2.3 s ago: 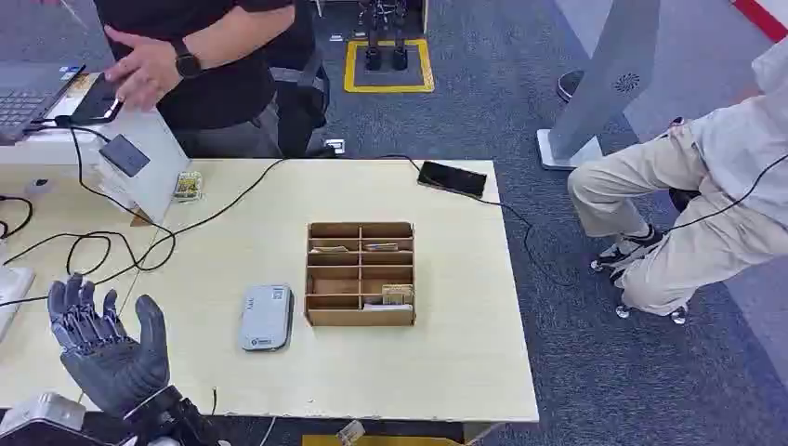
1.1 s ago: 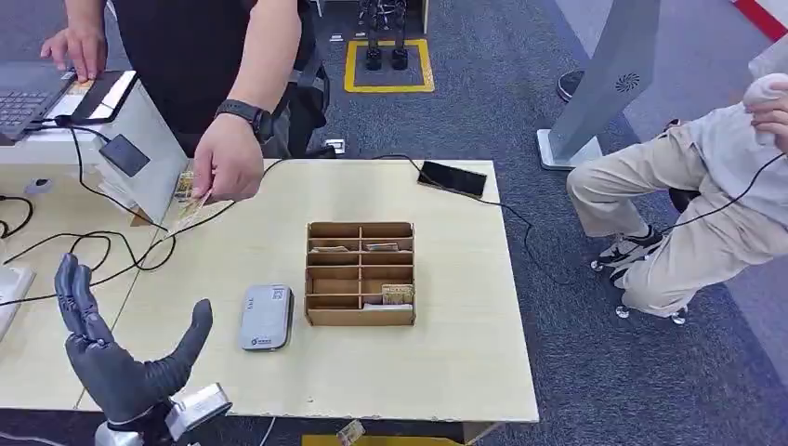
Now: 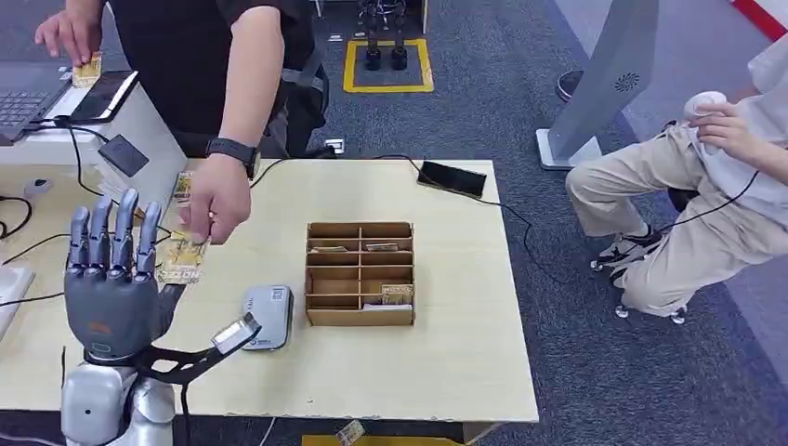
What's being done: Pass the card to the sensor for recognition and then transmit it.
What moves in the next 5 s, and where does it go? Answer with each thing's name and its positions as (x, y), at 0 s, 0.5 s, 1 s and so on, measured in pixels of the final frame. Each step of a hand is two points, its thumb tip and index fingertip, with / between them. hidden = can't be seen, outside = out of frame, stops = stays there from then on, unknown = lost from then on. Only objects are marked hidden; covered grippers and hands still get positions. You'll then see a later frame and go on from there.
yellow printed card: (182, 257) (185, 251) (196, 249) (200, 254) (168, 275) (156, 298) (174, 319) (195, 322) (206, 320) (219, 315) (228, 325)
yellow printed card: (86, 70) (84, 69) (69, 44) (65, 22) (116, 34) (208, 144) (323, 309) (331, 311) stops
robot hand: (176, 281)/(154, 205) (192, 263)/(174, 235) (202, 260)/(187, 244) (202, 264)/(189, 250) (170, 279)/(165, 270) (165, 301)/(161, 292) (185, 320)/(180, 311) (200, 324)/(196, 315) (208, 324)/(203, 315) (223, 318)/(217, 308) (232, 326)/(227, 318)
standing person's left hand (image side): (94, 54)/(85, 64) (90, 52)/(81, 62) (68, 28)/(59, 35) (56, 5)/(48, 12) (103, 17)/(101, 32) (131, 29)/(134, 47) (138, 47)/(144, 67) (139, 53)/(144, 73) (140, 52)/(145, 71) (137, 42)/(143, 60) (126, 22)/(129, 37)
standing person's right hand (image side, with watch): (197, 241)/(214, 243) (202, 238)/(219, 243) (217, 236)/(221, 235) (211, 199)/(204, 197) (142, 66)/(146, 82) (211, 144)/(217, 152) (333, 316)/(345, 316) (305, 302)/(316, 307) (254, 293)/(272, 306) (246, 283)/(270, 293) (261, 205)/(273, 213)
seated person's hand: (718, 106)/(697, 108) (715, 110)/(694, 112) (711, 133)/(691, 136) (711, 166)/(693, 171) (719, 197)/(700, 205) (713, 200)/(695, 208) (707, 192)/(688, 200) (705, 185)/(686, 192) (704, 175)/(685, 181) stops

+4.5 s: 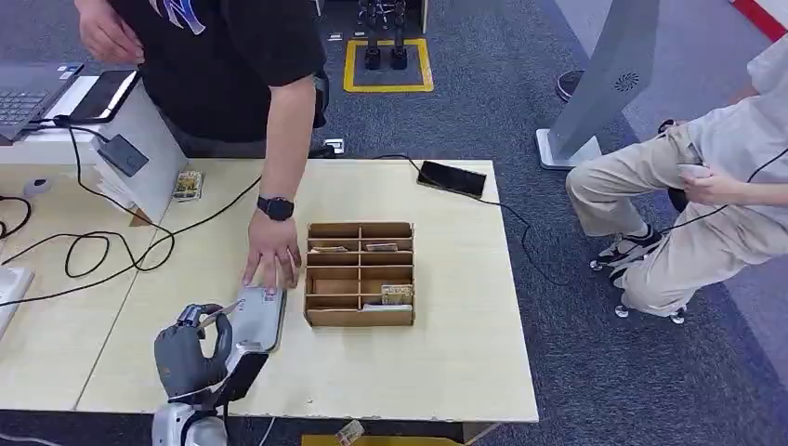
yellow printed card: (219, 315) (228, 325) (236, 330) (244, 336) (253, 339) (265, 340) (267, 339) (264, 337) (272, 340) (289, 345) (296, 343)
robot hand: (223, 318)/(217, 308) (232, 326)/(227, 318) (242, 333)/(239, 324) (253, 339)/(251, 329) (262, 343)/(261, 333) (267, 345)/(267, 336) (267, 345)/(267, 335) (264, 343)/(264, 333) (273, 346)/(272, 336) (291, 351)/(289, 341) (296, 350)/(296, 341)
standing person's left hand (image side): (137, 42)/(143, 60) (126, 22)/(129, 37) (124, 17)/(128, 31) (123, 12)/(126, 25) (121, 9)/(123, 21) (119, 9)/(118, 22) (117, 11)/(116, 24) (116, 15)/(117, 27) (118, 17)/(119, 29) stops
standing person's right hand (image side, with watch): (246, 283)/(270, 293) (261, 205)/(273, 213) (258, 196)/(271, 206) (254, 188)/(268, 198) (249, 193)/(262, 203) (240, 217)/(253, 226) (239, 244)/(252, 253) (243, 272)/(257, 282) (247, 285)/(260, 294) stops
seated person's hand: (703, 174)/(683, 180) (702, 176)/(682, 184) (704, 175)/(684, 182) (706, 174)/(686, 180) (705, 175)/(685, 180) (701, 177)/(681, 182) (696, 178)/(677, 184) (691, 178)/(672, 186) (691, 180)/(672, 187) (694, 182)/(675, 189) (706, 147)/(684, 157)

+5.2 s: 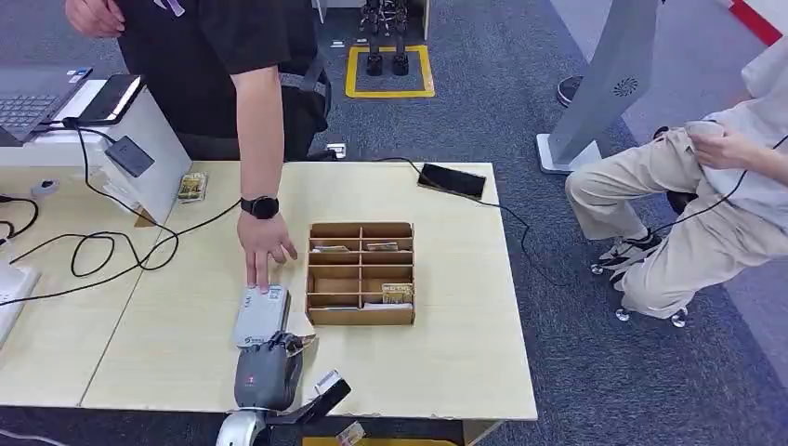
yellow printed card: (298, 343) (252, 304) (234, 234) (222, 176) (217, 165) (213, 187) (210, 203) (201, 199) (182, 196) (180, 191) (180, 185)
robot hand: (298, 350)/(297, 340) (261, 310)/(249, 296) (243, 239)/(227, 229) (229, 185)/(211, 175) (252, 189)/(172, 154) (290, 267)/(221, 201) (327, 331)/(281, 248) (344, 331)/(350, 274) (338, 319)/(362, 268) (339, 317)/(362, 276) (340, 316)/(353, 301)
standing person's left hand (image side): (121, 17)/(122, 30) (114, 12)/(116, 25) (110, 10)/(112, 22) (114, 9)/(116, 21) (114, 6)/(114, 17) (101, 4)/(102, 15) (90, 3)/(92, 14) stops
standing person's right hand (image side, with watch): (251, 285)/(264, 292) (260, 278)/(273, 285) (245, 213)/(252, 233) (243, 166)/(240, 181) (227, 155)/(235, 161) (216, 179)/(227, 186) (205, 195)/(218, 205) (194, 188)/(206, 199) (181, 187)/(194, 195) (180, 184)/(191, 196) (175, 180)/(184, 190)
seated person's hand: (714, 126)/(691, 137) (723, 70)/(687, 83) (692, 48)/(654, 63) (728, 46)/(682, 63) (784, 69)/(772, 85) (784, 68)/(770, 83) (777, 71)/(760, 83) (750, 90)/(729, 97) (734, 107)/(713, 116) (728, 114)/(708, 124) (719, 125)/(700, 133)

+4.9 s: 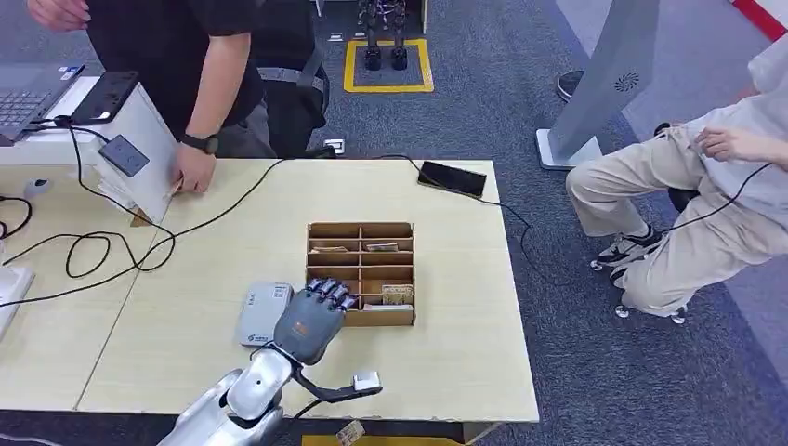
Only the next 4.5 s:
yellow printed card: hidden hidden (346, 324) (329, 269) (289, 246) (278, 214) (247, 195) (244, 167) (202, 110) (123, 39)
brown compartment organizer: (359, 274) (359, 277) (363, 290) (369, 297) stops
robot hand: (340, 315)/(353, 301) (341, 316)/(352, 305) (350, 330)/(359, 320) (316, 276)/(314, 264) (278, 249)/(271, 235) (268, 216)/(252, 206) (239, 195)/(223, 179) (234, 187)/(189, 162) (219, 188)/(139, 165) (187, 189)/(81, 177)
standing person's left hand (image side): (86, 6)/(89, 18) (91, 11)/(93, 22) (91, 9)/(94, 21) (90, 12)/(94, 23) (92, 14)/(96, 25) (101, 14)/(105, 26) (108, 13)/(111, 25) (106, 13)/(109, 25) (114, 19)/(112, 31) (130, 28)/(123, 41)
standing person's right hand (image side, with watch): (175, 181)/(183, 191) (177, 177)/(185, 187) (175, 186)/(186, 193) (175, 191)/(182, 201) (174, 182)/(180, 198) (227, 184)/(234, 200) (242, 178)/(249, 188) (245, 162)/(252, 168) (201, 107)/(207, 115) (132, 30)/(135, 43)
seated person's hand: (717, 128)/(698, 137) (729, 111)/(708, 119) (770, 70)/(747, 80) (768, 64)/(744, 71) (701, 53)/(665, 70) (645, 69)/(617, 90) (650, 70)/(618, 95) (708, 64)/(671, 85) outside outside

